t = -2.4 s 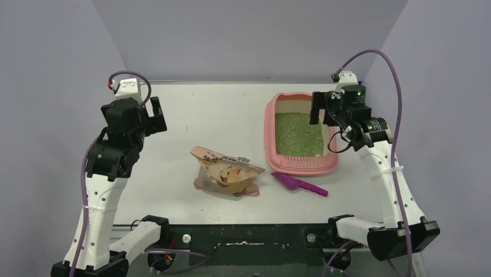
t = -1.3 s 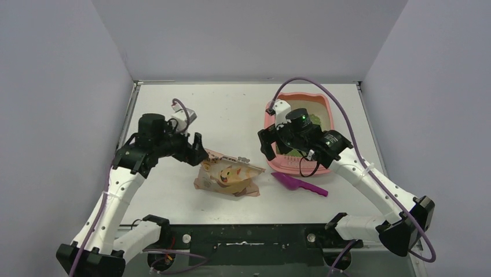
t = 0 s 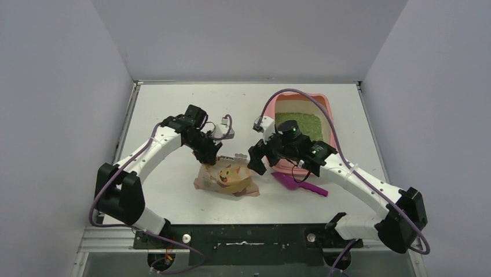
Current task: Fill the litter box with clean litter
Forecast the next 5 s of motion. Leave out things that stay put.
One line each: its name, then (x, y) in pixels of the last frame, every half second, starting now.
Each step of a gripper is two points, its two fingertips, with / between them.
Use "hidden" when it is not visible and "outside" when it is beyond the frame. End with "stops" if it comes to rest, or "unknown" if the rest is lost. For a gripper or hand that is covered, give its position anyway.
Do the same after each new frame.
white bag clip: (234, 158) (233, 160) (232, 160) (232, 160) (233, 159) (244, 149) (263, 182) (265, 200) (259, 207) stops
robot's left gripper: (214, 163)/(214, 164) (212, 166)/(212, 167) (212, 165)/(213, 166) (212, 164)/(212, 166) (212, 164)/(212, 165) (211, 163)/(212, 165) (202, 150)/(214, 167) (189, 139)/(207, 155) (183, 137)/(202, 151) (181, 137)/(201, 152) (165, 136)/(189, 141)
robot's right gripper: (248, 166)/(262, 149) (238, 169)/(246, 152) (236, 166)/(242, 150) (237, 161)/(240, 154) (238, 161)/(240, 155) (247, 149)/(251, 145) (264, 178)/(267, 174) (263, 198)/(266, 194) (258, 208)/(260, 205) (259, 206)/(266, 197) (259, 176)/(277, 161)

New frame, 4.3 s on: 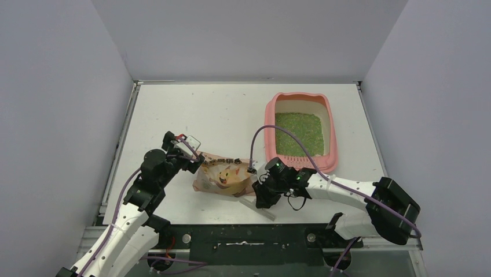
tan litter bag with dog print: (226, 174) (226, 174) (226, 174) (226, 174) (226, 174) (228, 172) (229, 165) (229, 164) (210, 159) (208, 162) (208, 165)
robot's left gripper: (181, 137)/(202, 152) (176, 138)/(198, 150) (165, 138)/(187, 136) (187, 154)/(203, 150) (200, 157)/(206, 155) (204, 157)/(205, 157) (200, 149)/(201, 150) (201, 147)/(201, 147) (178, 141)/(181, 141) (171, 126)/(185, 135) (193, 139)/(200, 154)
robot's right gripper: (257, 206)/(260, 202) (259, 194)/(268, 184) (262, 153)/(283, 143) (259, 154)/(280, 147) (264, 147)/(287, 142) (237, 159)/(255, 154) (221, 166)/(234, 163) (226, 159)/(228, 159) (210, 154)/(211, 153) (210, 157)/(211, 156) (208, 163)/(208, 162)

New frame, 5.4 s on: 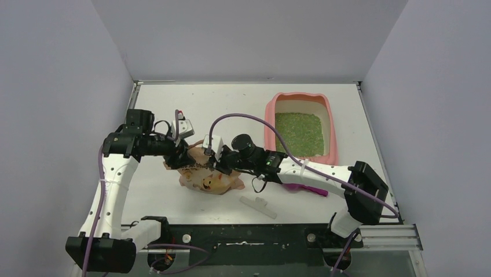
robot's left gripper: (192, 151)/(196, 161) (191, 157)/(192, 158) (190, 162)/(191, 163) (190, 162)/(191, 164) (190, 162)/(191, 164) (191, 163)/(192, 165) (190, 163)/(191, 165) (191, 162)/(192, 164) stops
robot's right gripper: (207, 164)/(207, 163) (208, 161)/(215, 146) (226, 156)/(236, 144) (223, 162)/(233, 151) (222, 171)/(231, 158) (228, 169)/(238, 159) (235, 162)/(238, 159) (231, 148)/(238, 147) (233, 157)/(243, 142) (226, 171)/(224, 154) (222, 169)/(222, 167)

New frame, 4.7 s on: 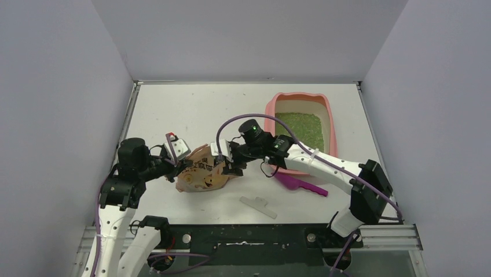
tan litter bag with dog print: (206, 168) (209, 168) (213, 171) (215, 173) (215, 173) (215, 172) (216, 165) (215, 162) stops
purple scoop: (298, 184) (298, 184) (298, 184) (298, 184) (298, 184) (298, 184) (298, 184) (298, 184) (298, 184) (297, 185) (295, 195)
robot's left gripper: (192, 160)/(193, 161) (195, 157)/(196, 159) (197, 156)/(198, 157) (198, 157)/(198, 158) (198, 159)/(198, 160) (198, 159)/(198, 161) (198, 146)/(201, 152) (198, 139)/(203, 148) (195, 140)/(202, 151) stops
robot's right gripper: (222, 172)/(219, 158) (226, 172)/(226, 171) (230, 169)/(234, 153) (281, 116)/(300, 120) (259, 124)/(275, 131) (246, 128)/(263, 131) (290, 131)/(314, 136) (311, 163)/(331, 179) (314, 181)/(325, 199) (313, 185)/(320, 201) (315, 190)/(319, 199)

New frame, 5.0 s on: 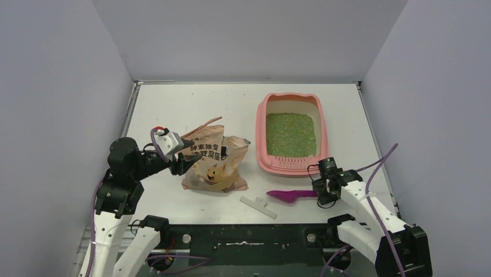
purple scoop: (295, 195) (296, 205) (297, 191) (296, 186) (296, 184) (296, 184) (296, 185) (296, 194) (297, 195) (300, 188) (297, 161)
robot's left gripper: (195, 143)/(202, 154) (195, 144)/(202, 155) (199, 144)/(204, 152) (207, 143)/(211, 150) (209, 144)/(213, 152) (208, 144)/(212, 152) (207, 144)/(212, 152) (208, 144)/(212, 152) (209, 147)/(214, 154) (239, 153)/(242, 161) (272, 154)/(277, 160)
robot's right gripper: (315, 190)/(319, 199) (316, 192)/(318, 197) (315, 178)/(318, 183) (316, 166)/(318, 168) (315, 182)/(322, 194) (321, 181)/(325, 192) (319, 184)/(322, 191) (319, 188)/(320, 190) (318, 187)/(319, 189) (322, 175)/(322, 176) (317, 140)/(318, 141)

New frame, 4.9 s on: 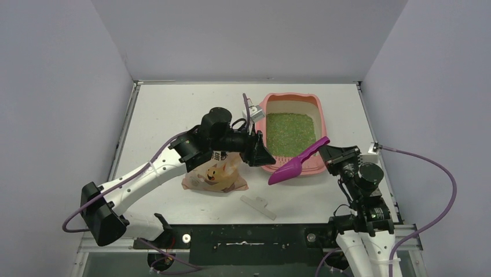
purple scoop: (298, 162) (296, 152) (293, 148) (284, 145) (268, 143) (250, 142) (244, 142) stops
robot's left gripper: (271, 155)/(276, 161) (282, 155)/(286, 160) (288, 162)/(288, 162) (279, 159)/(280, 160) (260, 163)/(261, 165) (233, 157)/(234, 159) (227, 156)/(228, 158) stops
robot's right gripper: (319, 144)/(319, 145) (314, 129)/(314, 130) (312, 125)/(313, 125) (308, 121)/(315, 128) (310, 108)/(325, 116) (287, 113)/(297, 123) (260, 129)/(266, 133) (253, 136)/(259, 140) (250, 139)/(253, 141) (248, 142)/(251, 144) (248, 143)/(252, 146)

